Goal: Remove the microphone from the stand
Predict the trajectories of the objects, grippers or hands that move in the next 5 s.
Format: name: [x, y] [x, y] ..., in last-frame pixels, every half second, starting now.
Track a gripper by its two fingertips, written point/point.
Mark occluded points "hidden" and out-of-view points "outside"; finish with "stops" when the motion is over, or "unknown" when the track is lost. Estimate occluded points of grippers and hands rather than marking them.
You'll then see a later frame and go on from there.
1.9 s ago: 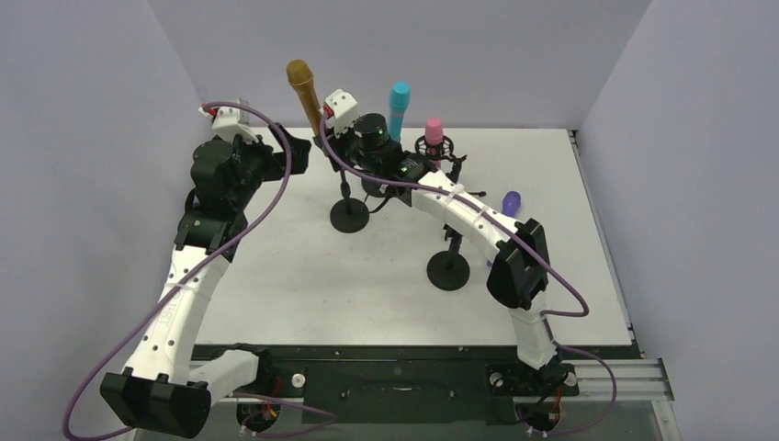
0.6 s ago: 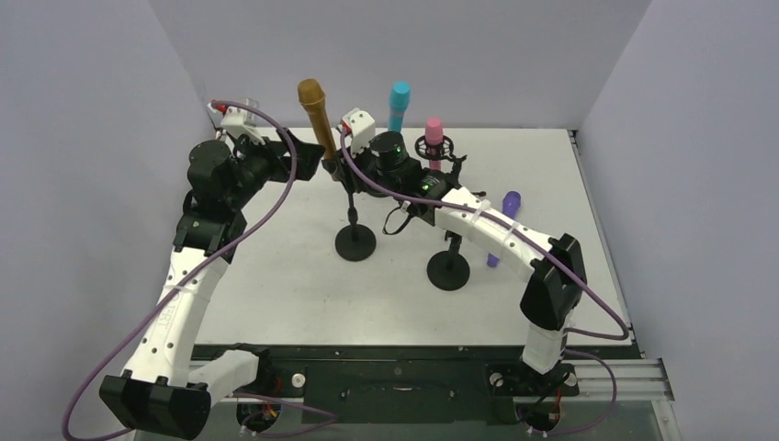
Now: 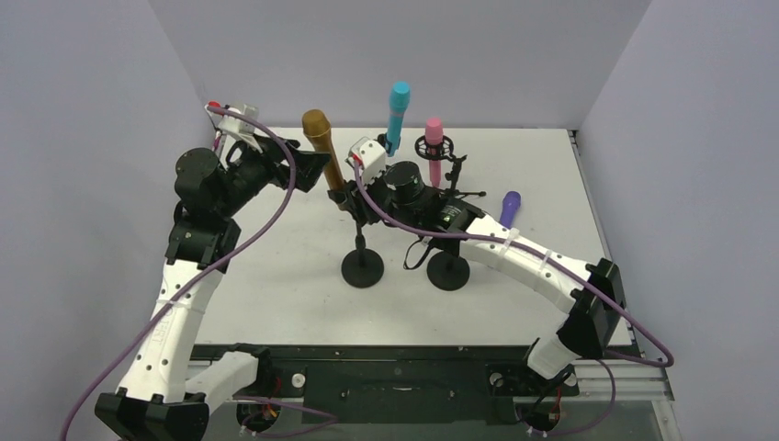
gold microphone: [327, 160] [330, 173] [329, 179] [329, 179] [329, 179] [327, 178] [327, 177] [327, 177] [329, 177] [332, 177] [337, 173]
robot's left gripper: [301, 142]/[330, 153] [314, 145]/[341, 162] [321, 144]/[345, 159] [320, 143]/[345, 158] [322, 143]/[345, 157] [326, 145]/[343, 155] [330, 147]/[342, 154] [329, 147]/[341, 154] [331, 147]/[342, 155] [335, 149]/[346, 157] [345, 145]/[353, 155]
robot's right gripper: [344, 205]/[352, 198] [349, 219]/[357, 210] [343, 226]/[362, 205] [345, 228]/[366, 206] [351, 226]/[367, 208] [353, 224]/[362, 214] [349, 224]/[363, 209] [351, 220]/[359, 210] [350, 221]/[360, 209] [347, 227]/[367, 203] [351, 214]/[376, 195]

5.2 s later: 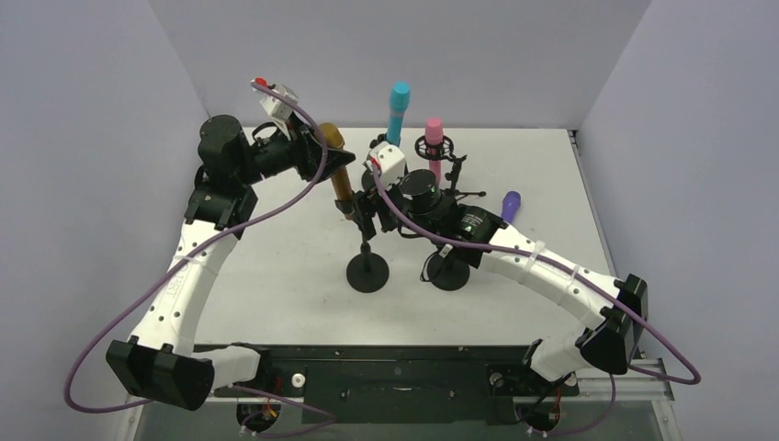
robot's right gripper: [353, 215]/[376, 198] [354, 216]/[368, 205] [356, 217]/[366, 208] [356, 217]/[366, 210] [356, 217]/[366, 209] [353, 216]/[364, 209] [345, 217]/[368, 204] [348, 213]/[359, 207] [350, 219]/[361, 212] [351, 222]/[359, 214] [339, 220]/[348, 212]

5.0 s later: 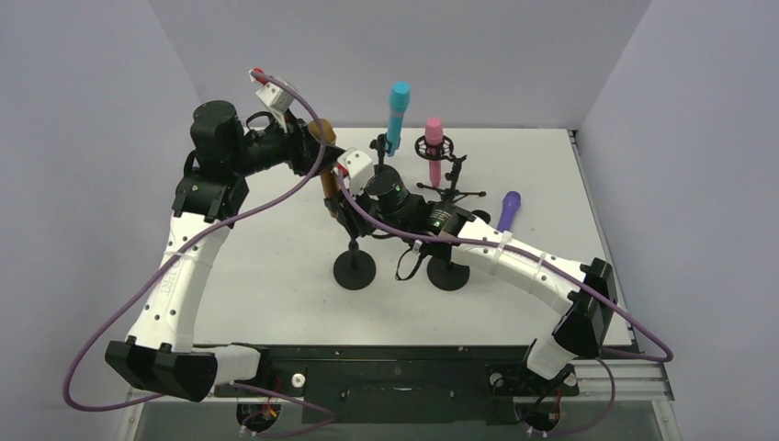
gold microphone: [327, 168] [326, 168] [325, 167] [323, 164] [323, 163] [323, 164] [324, 166] [324, 167] [320, 167] [295, 155] [284, 152]
robot's left gripper: [336, 140]/[346, 150] [334, 140]/[343, 150] [334, 140]/[343, 149] [334, 137]/[342, 146] [333, 136]/[341, 145] [333, 136]/[341, 144] [335, 138]/[343, 147] [338, 142]/[344, 152] [335, 140]/[342, 149] [290, 121]/[305, 124] [271, 123]/[288, 125]
robot's right gripper: [339, 220]/[348, 212] [332, 214]/[350, 200] [343, 224]/[357, 213] [339, 213]/[350, 204] [338, 217]/[351, 207] [341, 217]/[352, 209] [345, 222]/[354, 213] [350, 224]/[359, 215] [352, 231]/[360, 220] [351, 215]/[361, 207] [344, 195]/[356, 187]

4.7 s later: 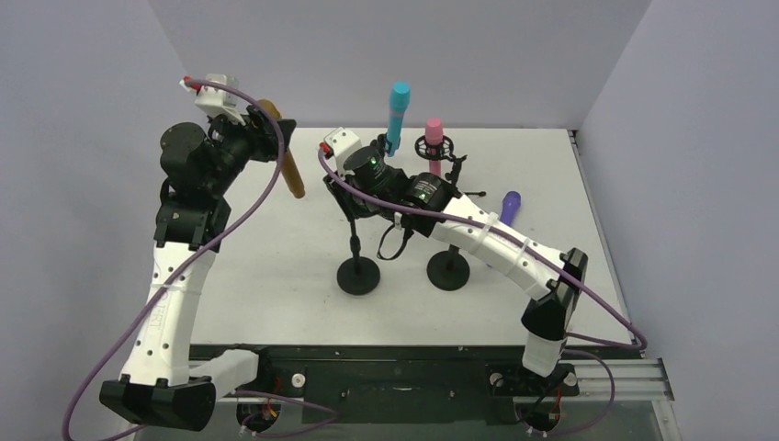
gold microphone: [284, 149] [285, 154] [287, 160] [303, 159] [331, 154] [359, 149] [440, 132] [531, 150] [545, 199] [528, 222] [527, 231]
black round-base microphone stand: [355, 244] [359, 236] [363, 228] stops
robot's left gripper: [276, 117]/[293, 119] [273, 126]/[290, 128] [282, 131]/[298, 134] [283, 113]/[299, 117] [338, 109]/[347, 116] [374, 113]/[379, 120] [361, 108]/[382, 121] [347, 121]/[374, 132] [340, 136]/[367, 149] [336, 152]/[362, 167] [337, 154]/[363, 169]
robot's right gripper: [343, 202]/[354, 194] [351, 196]/[363, 188] [353, 200]/[374, 188] [349, 193]/[376, 177] [335, 179]/[363, 157] [354, 179]/[363, 173] [401, 149]/[411, 146] [527, 156]/[537, 159] [530, 210]/[538, 215] [518, 228]/[525, 232] [515, 241]/[523, 245]

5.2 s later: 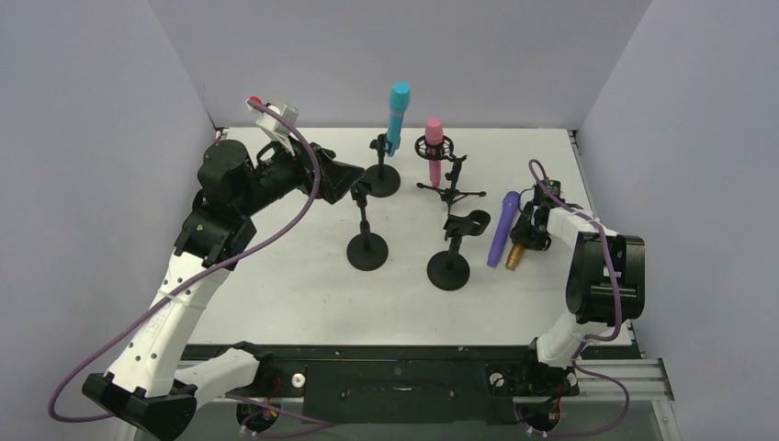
robot's left gripper: [337, 154]/[364, 169] [338, 154]/[365, 169] [339, 155]/[365, 169] [337, 153]/[365, 166] [304, 155]/[335, 154] [293, 193]/[323, 189] [324, 174]/[354, 175] [329, 167]/[363, 161] [276, 179]/[308, 167] [281, 209]/[313, 202] [294, 222]/[323, 219]
robot's right gripper: [515, 243]/[523, 247] [516, 241]/[527, 247] [520, 236]/[532, 242] [537, 198]/[555, 207] [438, 156]/[465, 154] [347, 183]/[371, 170] [387, 197]/[413, 188] [379, 223]/[405, 215] [348, 186]/[378, 176] [339, 188]/[360, 177] [342, 184]/[357, 174]

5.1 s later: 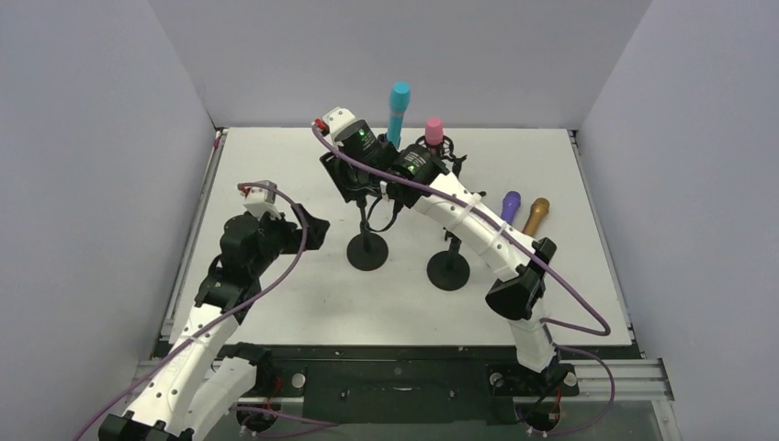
black round-base microphone stand: [364, 225] [365, 225] [366, 225] [366, 225] [367, 225] [369, 225] [369, 226] [374, 230] [382, 238] [382, 243] [382, 247]
robot's left gripper: [299, 224]/[328, 222] [320, 231]/[349, 237] [330, 228]/[358, 236] [345, 231]/[371, 244] [363, 229]/[384, 254] [363, 224]/[381, 245] [367, 224]/[382, 239] [377, 229]/[382, 233] [386, 237]/[391, 240] [385, 246]/[388, 251] [384, 245]/[393, 261]
robot's right gripper: [343, 186]/[356, 178] [347, 187]/[360, 177] [349, 185]/[356, 180] [352, 184]/[355, 182] [351, 189]/[354, 187] [356, 193]/[358, 191] [357, 192]/[359, 190] [358, 193]/[360, 191] [364, 198]/[366, 196] [362, 209]/[363, 207] [365, 211]/[366, 209]

